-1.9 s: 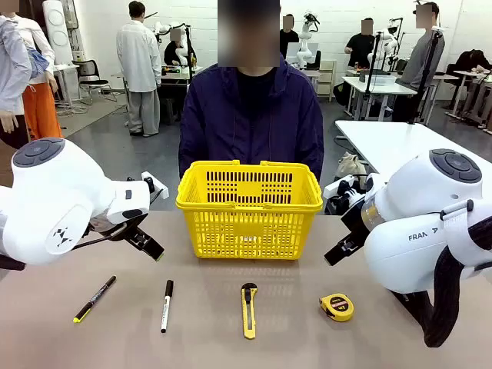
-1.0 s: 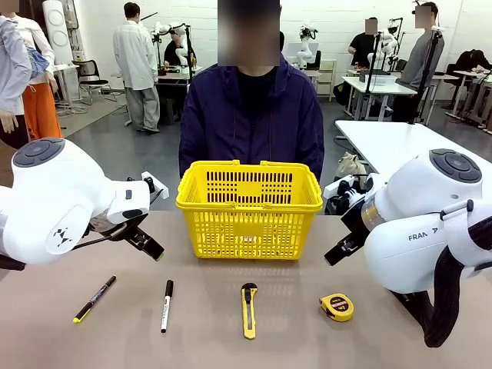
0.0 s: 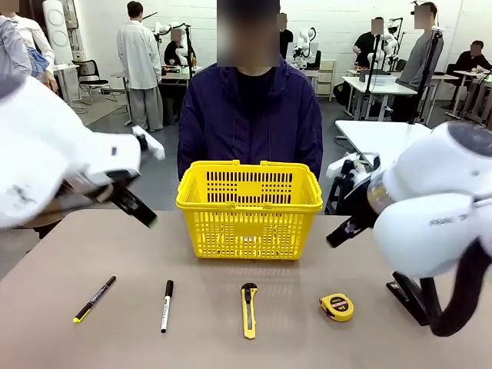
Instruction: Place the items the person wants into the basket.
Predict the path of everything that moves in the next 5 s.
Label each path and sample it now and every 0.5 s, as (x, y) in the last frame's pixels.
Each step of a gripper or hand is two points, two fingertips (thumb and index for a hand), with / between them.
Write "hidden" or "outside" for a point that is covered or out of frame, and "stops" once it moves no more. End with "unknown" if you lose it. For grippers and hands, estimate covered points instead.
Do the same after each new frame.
robot's left gripper: (154, 226)/(128, 206) (99, 182)/(67, 158) (100, 164)/(68, 142) (100, 164)/(68, 141) (52, 161)/(31, 154) outside outside outside stops
robot's right gripper: (356, 228)/(329, 245) (426, 199)/(391, 220) (449, 178)/(410, 206) (452, 181)/(412, 207) (472, 183)/(462, 192) outside outside outside outside stops

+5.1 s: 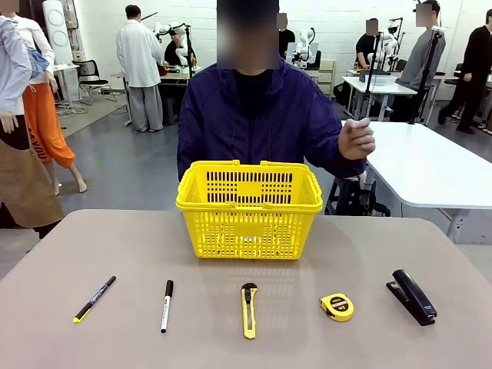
hand on the right: (352, 122)/(368, 121) (331, 246)/(341, 271) (328, 245)/(339, 269) (329, 241)/(341, 263) (329, 239)/(341, 262) (331, 238)/(342, 261) (333, 239)/(341, 262) outside outside outside outside
robot's right gripper: outside outside outside (464, 241)/(430, 235) (406, 277)/(363, 272) (403, 273)/(361, 269) (403, 274)/(360, 271) (364, 293)/(321, 292) (358, 291)/(320, 298) (349, 290)/(313, 298) (353, 293)/(318, 302)

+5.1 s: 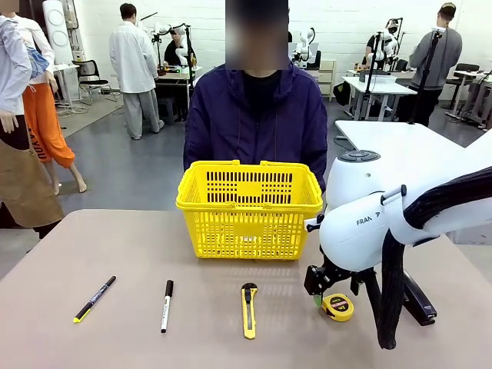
yellow tape measure: (337, 307) (337, 307) (338, 307) (335, 303) (330, 272) (301, 196) (280, 175) (277, 171) (278, 172) (279, 172) (274, 185)
robot's right gripper: (353, 294)/(318, 303) (351, 300)/(317, 310) (342, 305)/(326, 311) (339, 301)/(316, 309) (348, 266)/(318, 277) (313, 193)/(280, 202) (290, 167)/(264, 173) (281, 170)/(256, 174) (281, 170)/(256, 174) (288, 171)/(266, 175) (281, 183)/(262, 189)

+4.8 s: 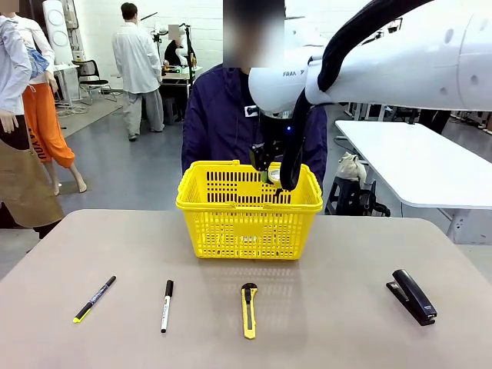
yellow tape measure: (278, 178) (270, 195) (264, 211) (265, 209) (267, 230) (268, 234) stops
robot's right gripper: (285, 177)/(264, 182) (277, 193)/(259, 199) (274, 208)/(256, 215) (277, 203)/(254, 212) (278, 202)/(253, 212) (292, 171)/(265, 181) (385, 156)/(352, 163) (393, 195)/(363, 199) (392, 196)/(362, 200) (392, 196)/(362, 200) (465, 177)/(456, 187)

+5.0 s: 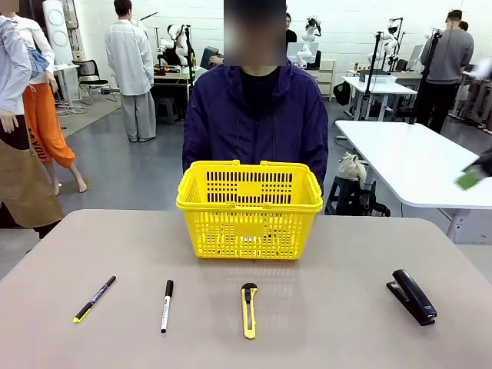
hand on the left: outside outside outside outside (140, 171)/(136, 178) (131, 209)/(119, 228) (123, 225)/(108, 249) (117, 226)/(102, 251) (116, 224)/(101, 249) (123, 219)/(109, 243) (130, 215)/(117, 238)
robot's left gripper: outside outside outside outside outside outside outside outside (32, 222)/(10, 209) (75, 249)/(48, 230) (79, 249)/(51, 232)
robot's right gripper: (465, 177)/(456, 187) outside outside outside outside stops

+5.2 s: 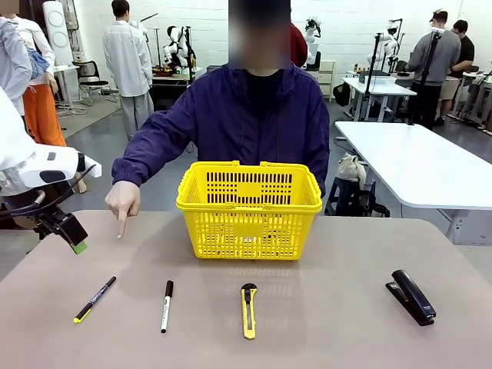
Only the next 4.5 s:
black and yellow highlighter: (95, 299) (95, 299) (95, 299) (95, 299) (95, 299) (95, 299) (94, 299) (94, 299) (94, 299) (85, 281)
hand on the left: (132, 214)/(119, 238) (133, 214)/(120, 237) (133, 213)/(120, 236) (134, 213)/(121, 236) (133, 214)/(121, 237) (133, 214)/(121, 237) (132, 214)/(120, 237) (132, 214)/(120, 237) (133, 214)/(121, 237) (137, 207)/(125, 226)
robot's left gripper: (80, 250)/(53, 233) (82, 253)/(55, 236) (101, 273)/(73, 257) (113, 292)/(85, 276) (109, 300)/(80, 286) (103, 303)/(89, 297) (99, 298)/(95, 296) (99, 298)/(96, 296) (100, 298)/(97, 296) (90, 277)/(87, 275)

